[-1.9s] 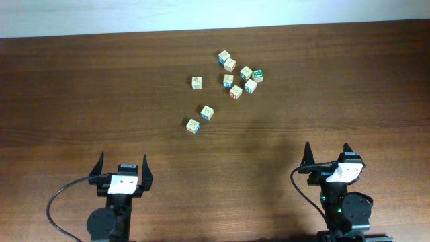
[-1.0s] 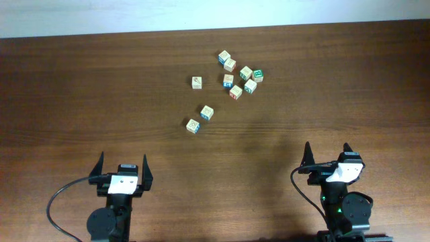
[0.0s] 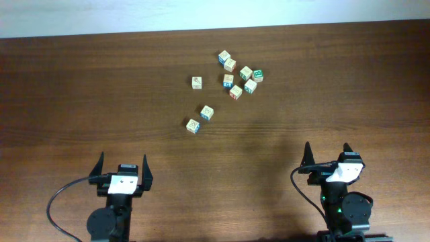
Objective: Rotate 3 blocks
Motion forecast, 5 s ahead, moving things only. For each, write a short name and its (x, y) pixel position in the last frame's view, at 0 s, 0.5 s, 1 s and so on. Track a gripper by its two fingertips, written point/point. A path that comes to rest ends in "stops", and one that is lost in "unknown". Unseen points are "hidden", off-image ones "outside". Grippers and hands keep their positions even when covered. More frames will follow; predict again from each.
robot's left gripper: (105, 153)/(143, 156) (105, 153)/(143, 156) (105, 152)/(144, 155) (107, 149)/(146, 155) (113, 118)/(151, 129) (128, 109)/(160, 116) (120, 108)/(154, 110) (92, 114)/(124, 105) stops
robot's right gripper: (308, 143)/(343, 144) (308, 143)/(343, 144) (306, 144)/(341, 144) (310, 141)/(345, 141) (314, 128)/(354, 125) (304, 102)/(341, 101) (248, 96)/(272, 93) (200, 91)/(220, 91) (195, 105)/(214, 110) (201, 112)/(212, 115) (210, 119)/(219, 119)

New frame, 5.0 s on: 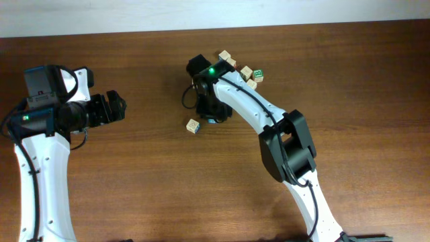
wooden block with blue face: (212, 118) (220, 126) (220, 126) (220, 126) (220, 126) (220, 126) (221, 125) (224, 127) stops
wooden picture block with blue side: (193, 126) (193, 126) (193, 126) (193, 126) (198, 127) (204, 128) (210, 124) (213, 125) stops
robot's right gripper: (210, 119)/(219, 119) (216, 127)/(225, 126) (206, 114)/(221, 113) (185, 113)/(200, 116) (191, 123)/(203, 125) (200, 127)/(207, 127) (207, 118)/(213, 118) (209, 122)/(218, 122) (204, 117)/(220, 117) (235, 73)/(252, 79) (232, 84)/(246, 90)

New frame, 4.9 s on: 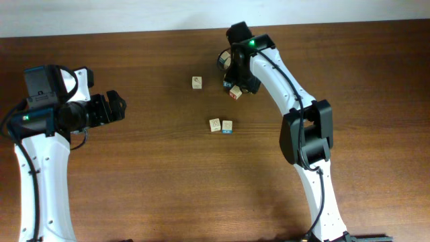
wooden block with red face: (236, 92) (239, 107) (242, 121) (236, 124) (234, 126) (234, 126) (234, 126) (234, 126) hidden hidden hidden
robot's left gripper: (92, 114)/(124, 104) (92, 114)/(124, 104) (92, 116)/(125, 106) (92, 116)/(125, 106) (123, 111)/(136, 109) (180, 109)/(180, 109) (186, 112)/(186, 112) (194, 121)/(194, 121) (194, 121)/(194, 121) (194, 121)/(194, 121) (198, 124)/(198, 124)
robot's right gripper: (232, 82)/(248, 88) (235, 92)/(243, 96) (237, 120)/(244, 120) (227, 124)/(240, 125) (229, 91)/(246, 93) (245, 87)/(250, 87) (234, 109)/(234, 109) (222, 127)/(222, 127) (240, 117)/(241, 117) (228, 134)/(228, 134) (224, 143)/(225, 143)

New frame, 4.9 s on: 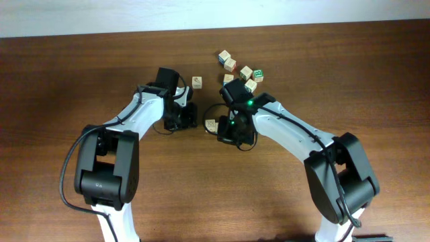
robot's right gripper: (225, 141)/(225, 141) (223, 139)/(223, 139) (221, 137)/(221, 137) (220, 134)/(221, 134) (220, 133)/(220, 133) (223, 141)/(223, 141) (240, 130)/(240, 130) (239, 133)/(239, 133) (235, 130)/(235, 130) (250, 116)/(250, 116) (241, 119)/(241, 119)

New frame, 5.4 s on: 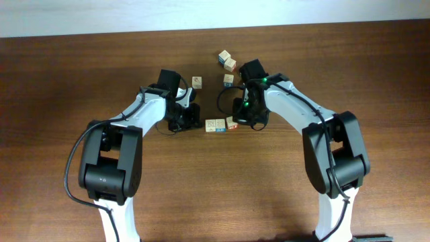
robot's left gripper: (202, 126)/(202, 126) (202, 126)/(202, 126) (202, 126)/(202, 126) (202, 126)/(202, 126) (202, 126)/(202, 126) (202, 126)/(202, 126) (202, 126)/(202, 126) (202, 126)/(202, 126) (202, 126)/(202, 126) (196, 119)/(196, 119) (197, 122)/(197, 122)
robot's right gripper: (238, 122)/(238, 122) (234, 122)/(235, 122) (232, 108)/(232, 108) (229, 114)/(229, 114) (227, 115)/(227, 115) (225, 116)/(225, 116) (242, 109)/(242, 109) (236, 125)/(237, 125) (235, 126)/(235, 126) (242, 122)/(243, 122) (241, 121)/(241, 121)

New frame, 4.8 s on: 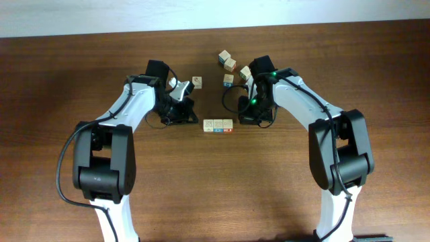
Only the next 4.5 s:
robot's right gripper: (241, 122)/(241, 122) (241, 121)/(241, 121) (241, 121)/(241, 121) (240, 121)/(240, 121) (240, 121)/(240, 121) (235, 125)/(236, 125) (236, 129)/(236, 129) (234, 128)/(234, 128) stops

